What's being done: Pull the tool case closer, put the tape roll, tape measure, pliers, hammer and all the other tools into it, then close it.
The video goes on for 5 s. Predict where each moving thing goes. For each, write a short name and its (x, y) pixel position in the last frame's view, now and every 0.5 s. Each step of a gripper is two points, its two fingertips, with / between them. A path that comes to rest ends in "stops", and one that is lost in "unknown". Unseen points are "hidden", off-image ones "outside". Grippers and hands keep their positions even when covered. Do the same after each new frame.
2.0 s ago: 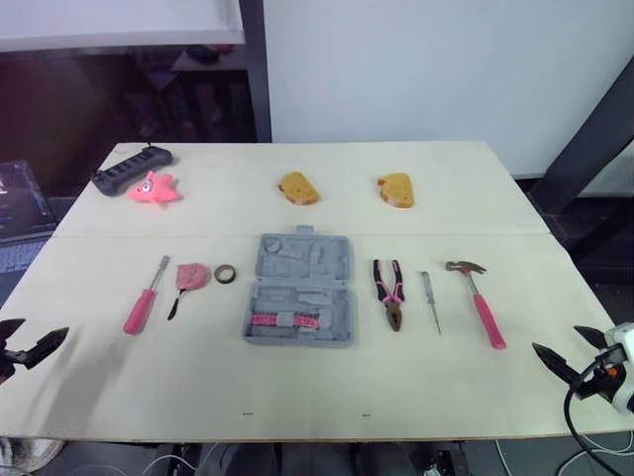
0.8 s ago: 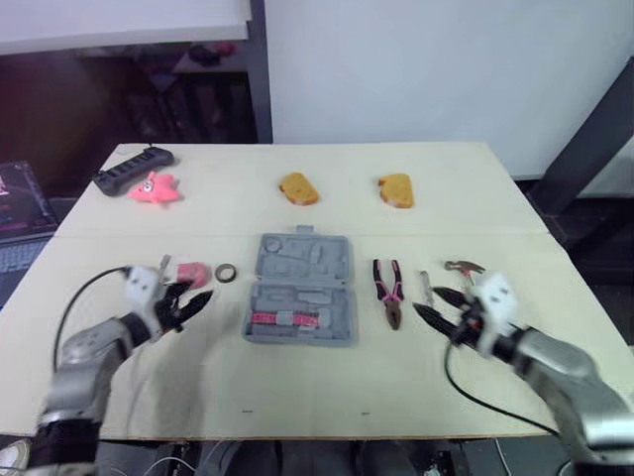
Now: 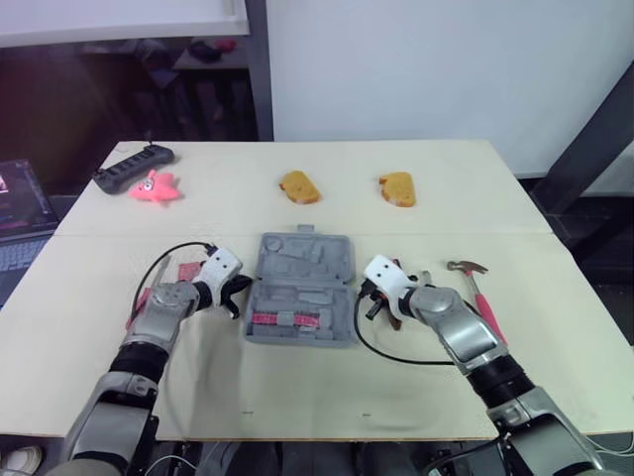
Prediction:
grey tool case: (302, 289) (299, 292) (296, 337) (295, 369) (295, 381) (295, 381) (295, 381) (298, 379) stops
left gripper: (253, 281)/(246, 277) (258, 284)/(252, 282) (250, 329)/(245, 326) (247, 359)/(241, 356) (246, 371)/(240, 368) (247, 370)/(241, 367) (182, 375)/(176, 372) (79, 372)/(59, 362) (81, 359)/(42, 344) (168, 316)/(140, 296) (225, 294)/(212, 262)
right gripper: (361, 291)/(366, 285) (345, 289)/(350, 284) (344, 329)/(350, 325) (346, 360)/(352, 356) (346, 372)/(352, 368) (347, 372)/(353, 368) (403, 347)/(411, 343) (486, 351)/(502, 333) (485, 354)/(513, 322) (410, 338)/(432, 300) (349, 340)/(363, 294)

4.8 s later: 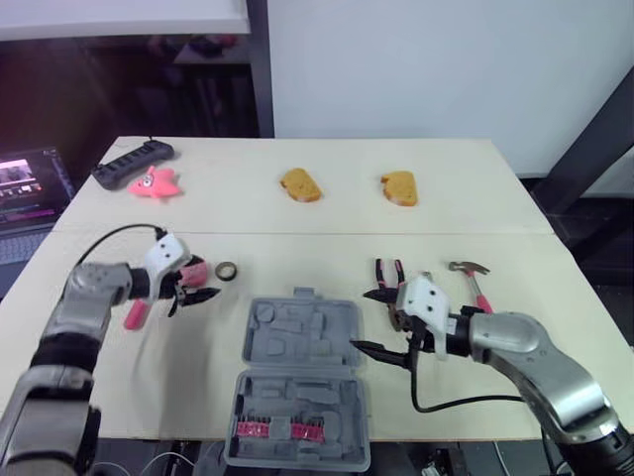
black tape roll: (226, 271) (224, 271) (224, 268) (224, 264) (239, 283) (259, 307) (262, 311) stops
left gripper: (221, 290)/(204, 259) (231, 299)/(224, 267) (230, 286)/(225, 265) (230, 272)/(226, 263) (245, 290)/(242, 283) (264, 315)/(262, 307) (266, 320)/(265, 312) (268, 312)/(269, 293) (266, 311)/(267, 289) (267, 314)/(266, 295) (268, 318)/(267, 301)
right gripper: (350, 341)/(363, 295) (347, 337)/(365, 294) (348, 335)/(367, 293) (349, 333)/(369, 292) (346, 333)/(368, 294) (342, 335)/(366, 296) (342, 333)/(366, 296) (341, 332)/(365, 293) stops

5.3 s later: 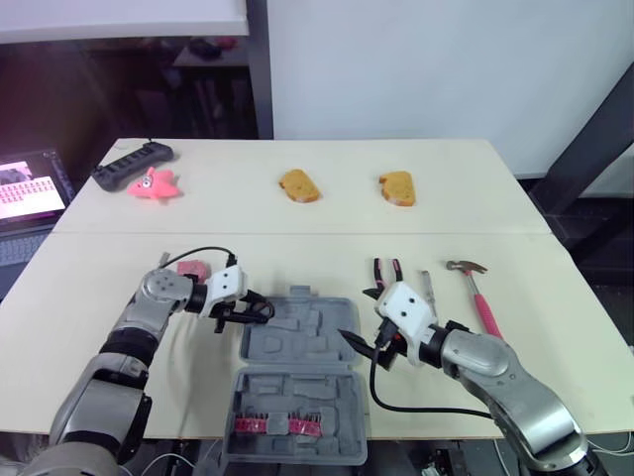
pink tape measure: (193, 274) (189, 275) (186, 276) (185, 276) (187, 276) (191, 274) (195, 273) (195, 274) (190, 302) (182, 347) (179, 363)
left gripper: (268, 319)/(267, 301) (243, 298)/(241, 282) (174, 312)/(162, 293) (89, 358)/(63, 334) (88, 358)/(54, 338) (143, 327)/(105, 317) (198, 296)/(156, 296) (195, 292)/(185, 291) (185, 323)/(179, 324) (174, 374)/(163, 369) (162, 396)/(140, 377)
right gripper: (338, 329)/(362, 291) (371, 318)/(397, 282) (425, 325)/(455, 291) (478, 349)/(511, 318) (465, 351)/(494, 315) (407, 337)/(428, 293) (349, 323)/(362, 270) (336, 321)/(348, 268) (340, 325)/(353, 274) (348, 332)/(361, 283) (351, 332)/(365, 283)

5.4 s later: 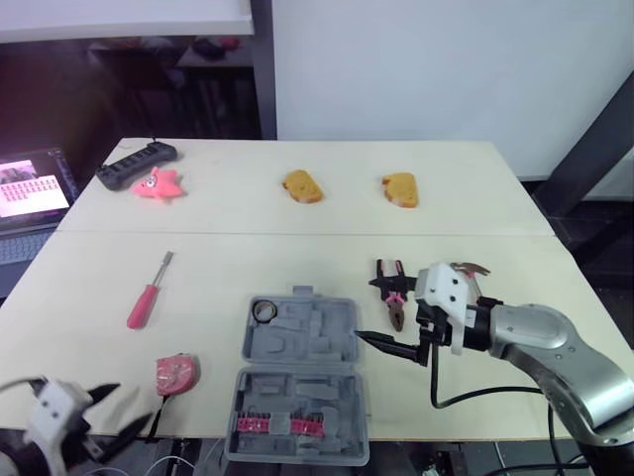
pink tape measure: (176, 375) (170, 382) (173, 372) (178, 357) (183, 342) (234, 319) (284, 300) (290, 302) (294, 305) (355, 343) (395, 376)
left gripper: (153, 414)/(121, 384) (167, 396)/(159, 355) (175, 383)/(171, 342) (182, 372)/(177, 332) (189, 360)/(183, 323) (240, 340)/(235, 300) (290, 323)/(286, 280) (295, 325)/(291, 283) (289, 330)/(284, 284) (252, 366)/(251, 313) (236, 388)/(239, 330)
right gripper: (354, 331)/(369, 283) (356, 330)/(374, 282) (356, 327)/(376, 279) (356, 323)/(377, 276) (356, 320)/(378, 273) (322, 312)/(338, 290) (290, 304)/(297, 306) (293, 296)/(299, 299) (297, 293)/(302, 297) (358, 330)/(363, 333) (397, 364)/(402, 367)

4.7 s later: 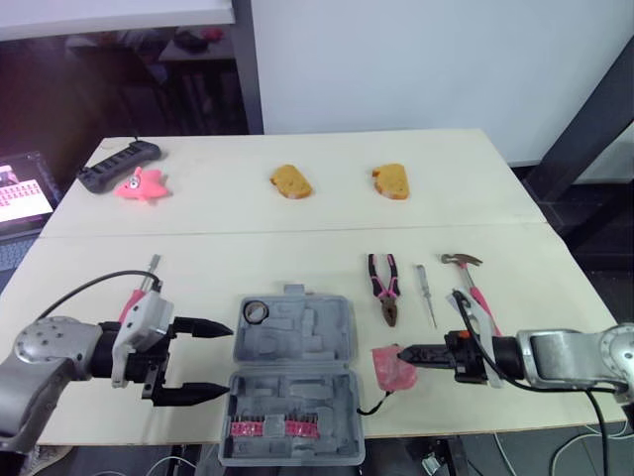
pink tape measure: (394, 368) (395, 382) (398, 383) (399, 382) (399, 382) (398, 381) (386, 352) (344, 309) (327, 312) (323, 311) (320, 312)
left gripper: (230, 389)/(234, 332) (240, 387)/(242, 328) (241, 383)/(239, 326) (241, 389)/(240, 331) (241, 395)/(240, 335) (242, 395)/(242, 335) (244, 383)/(242, 324) (236, 369)/(231, 315) (230, 372)/(223, 321) stops
right gripper: (397, 355)/(402, 358) (396, 370)/(401, 373) (389, 371)/(396, 375) (395, 385)/(395, 368) (402, 399)/(395, 360) (401, 404)/(392, 358) (385, 373)/(381, 331) (344, 330)/(341, 290) (327, 330)/(325, 296) (324, 328)/(321, 295) (321, 329)/(318, 296)

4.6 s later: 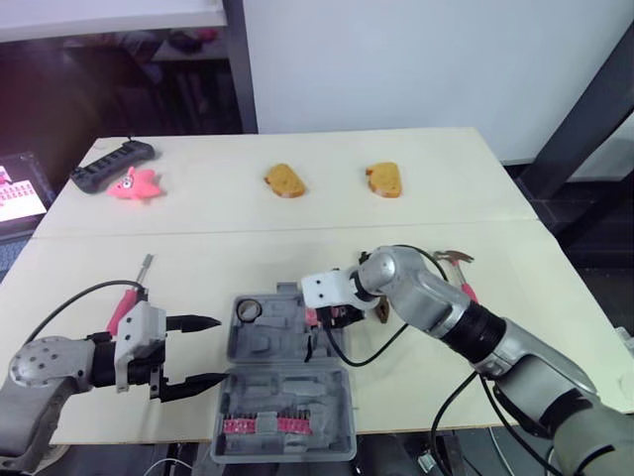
left gripper: (229, 375)/(222, 322) (227, 374)/(220, 322) (228, 372)/(221, 320) (229, 370)/(222, 318) (229, 370)/(222, 319) (231, 370)/(224, 320) (233, 371)/(225, 320) (234, 370)/(226, 319) (235, 368)/(227, 318) (235, 367)/(227, 317) (229, 361)/(219, 313)
right gripper: (323, 327)/(320, 295) (321, 329)/(318, 297) (321, 321)/(319, 299) (322, 314)/(321, 302) (324, 314)/(323, 306) (321, 314)/(320, 306) (312, 322)/(313, 311) (307, 318)/(308, 306) (307, 311)/(309, 300) (307, 314)/(309, 303) (311, 309)/(314, 297)

